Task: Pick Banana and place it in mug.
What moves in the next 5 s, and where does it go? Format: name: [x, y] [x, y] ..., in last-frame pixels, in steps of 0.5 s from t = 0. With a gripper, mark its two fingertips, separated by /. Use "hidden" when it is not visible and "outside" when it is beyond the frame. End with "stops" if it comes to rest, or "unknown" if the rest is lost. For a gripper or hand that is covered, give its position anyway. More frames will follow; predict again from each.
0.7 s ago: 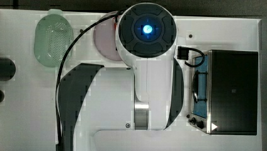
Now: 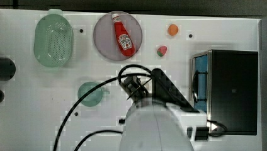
peeled yellow toy banana: [139, 87] hidden hidden [139, 87] [138, 87] [137, 86] [138, 86] hidden [76, 109] [78, 103] hidden
gripper: [157, 107]/[137, 83] [148, 103]/[135, 87] [146, 101]/[135, 87] [145, 96]/[135, 83] [143, 93]/[137, 87] [141, 90]/[137, 85] [146, 95]/[141, 89] [118, 98]/[111, 90] [68, 106]/[61, 98] [78, 102]/[74, 96] [83, 104]/[78, 94]

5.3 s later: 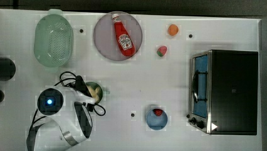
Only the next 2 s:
gripper: [85, 106]/[77, 92] [86, 103]/[75, 84] [121, 97]/[108, 71] [166, 107]/[150, 79] [167, 105]/[150, 79]

